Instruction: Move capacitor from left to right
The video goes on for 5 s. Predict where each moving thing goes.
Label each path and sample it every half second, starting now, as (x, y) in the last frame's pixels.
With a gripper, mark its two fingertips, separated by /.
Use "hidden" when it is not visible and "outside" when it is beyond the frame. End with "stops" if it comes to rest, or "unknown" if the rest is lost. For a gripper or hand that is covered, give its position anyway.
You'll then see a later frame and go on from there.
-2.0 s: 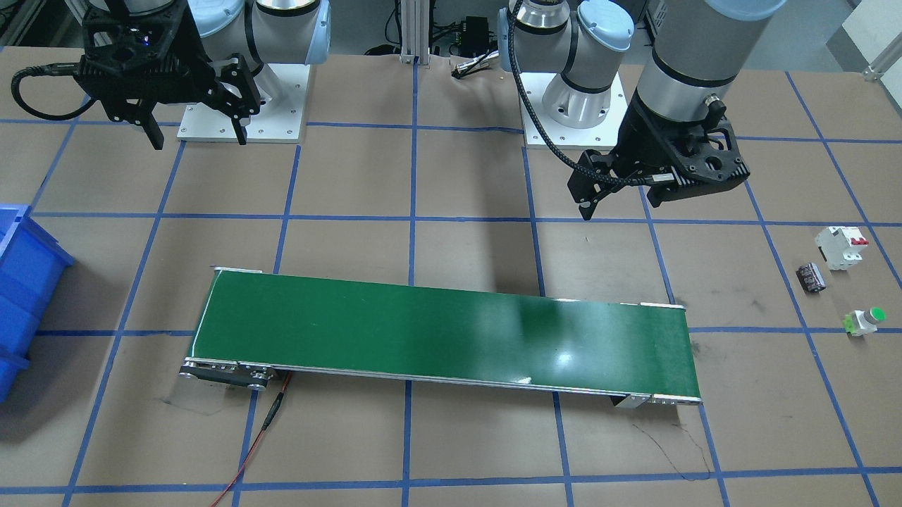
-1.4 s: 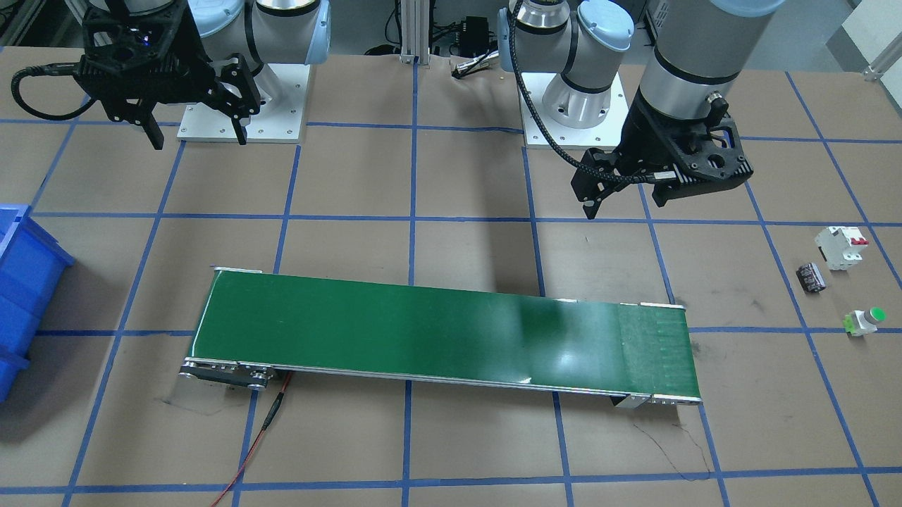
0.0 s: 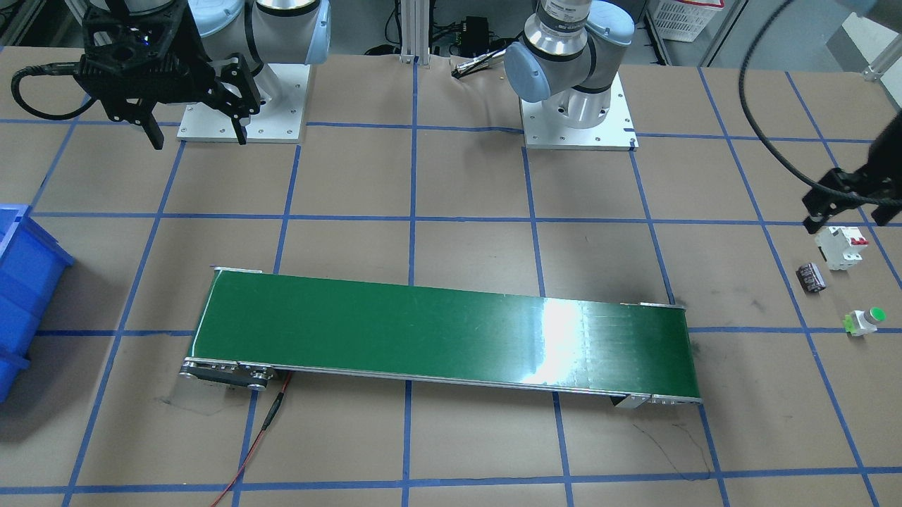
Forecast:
robot's left gripper: (872, 223)/(809, 230) (901, 241)/(848, 247) (875, 260)/(826, 262) (856, 275)/(809, 272) (844, 278)/(800, 273) (837, 280)/(794, 275) (828, 283)/(788, 277) (822, 283)/(787, 279) (817, 279)/(802, 277) (830, 274)/(814, 273) (772, 315)/(752, 314)

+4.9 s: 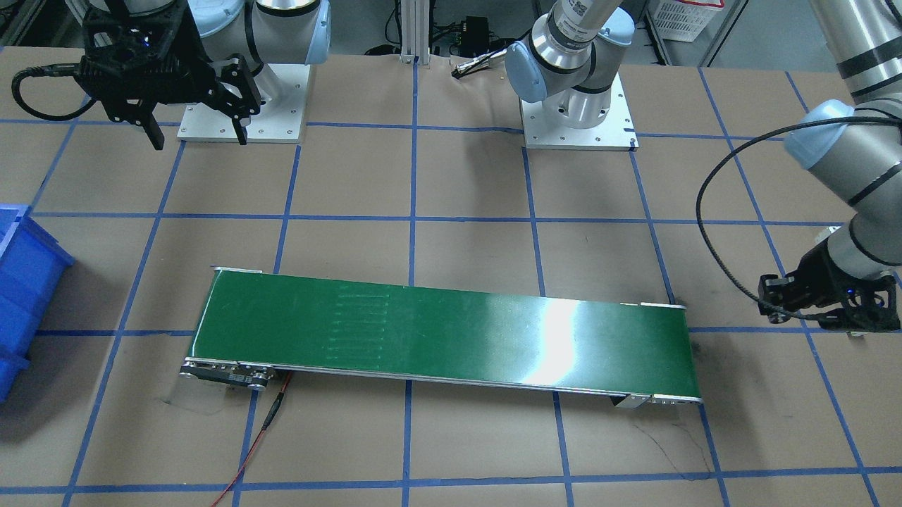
black capacitor: hidden hidden hidden hidden hidden (650, 365) (629, 363) (603, 360) (576, 358) (548, 356) (523, 354)
robot's left gripper: (780, 310)/(761, 310) (705, 331)/(685, 330) (678, 346)/(658, 344) (667, 350)/(648, 348) (668, 364)/(648, 363) (660, 364)/(636, 365) (660, 352)/(611, 356) (654, 279)/(594, 284) (645, 203)/(578, 205) (639, 204)/(568, 204) (637, 200)/(566, 200)
robot's right gripper: (242, 143)/(166, 147) (242, 142)/(165, 146) (243, 135)/(168, 139) (242, 139)/(166, 143) (252, 165)/(179, 171) (253, 177)/(181, 182) (256, 198)/(185, 204) (256, 204)/(185, 210) (277, 240)/(209, 250) (283, 290)/(218, 301) (275, 323)/(217, 333)

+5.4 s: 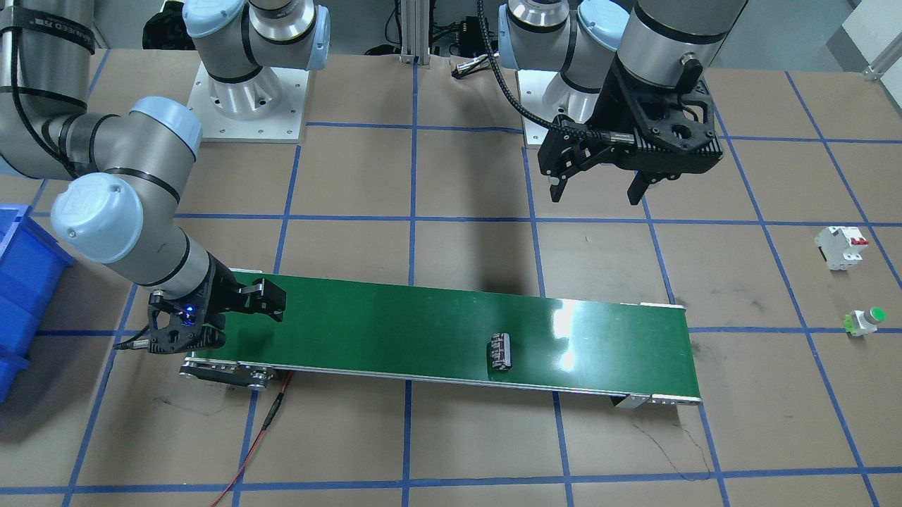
black capacitor: (500, 352) (473, 349) (446, 346) (420, 344) (394, 342) (368, 340) (342, 338) (315, 336) (289, 335) (262, 334) (245, 334)
robot's right gripper: (281, 316)/(227, 323) (283, 313)/(231, 316) (283, 314)/(230, 318) (284, 314)/(232, 318) (285, 315)/(233, 318) (291, 315)/(240, 320) (292, 319)/(240, 324) (302, 319)/(250, 325) (296, 322)/(243, 327) (284, 323)/(232, 328) (260, 326)/(240, 328)

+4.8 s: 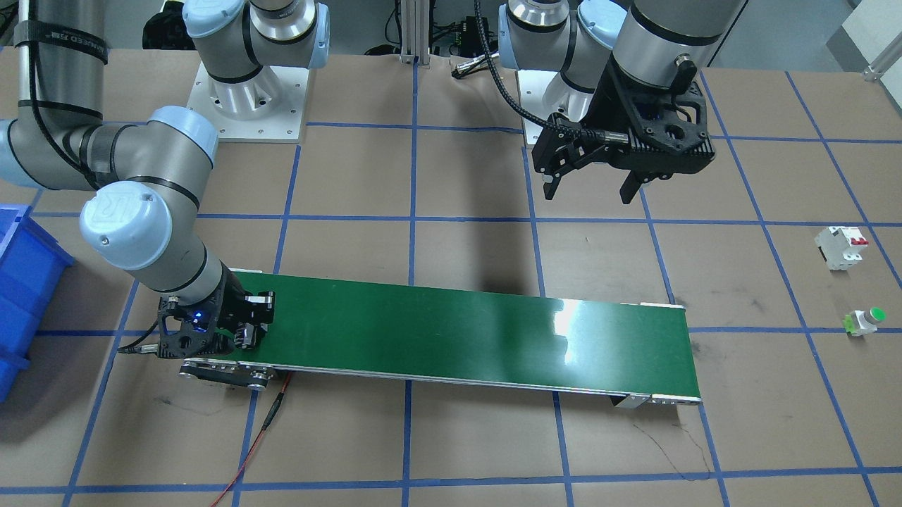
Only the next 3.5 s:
robot's right gripper: (267, 326)/(239, 329) (231, 324)/(210, 325) (84, 296)/(58, 301) outside outside outside (41, 238)/outside (177, 198)/(103, 212)

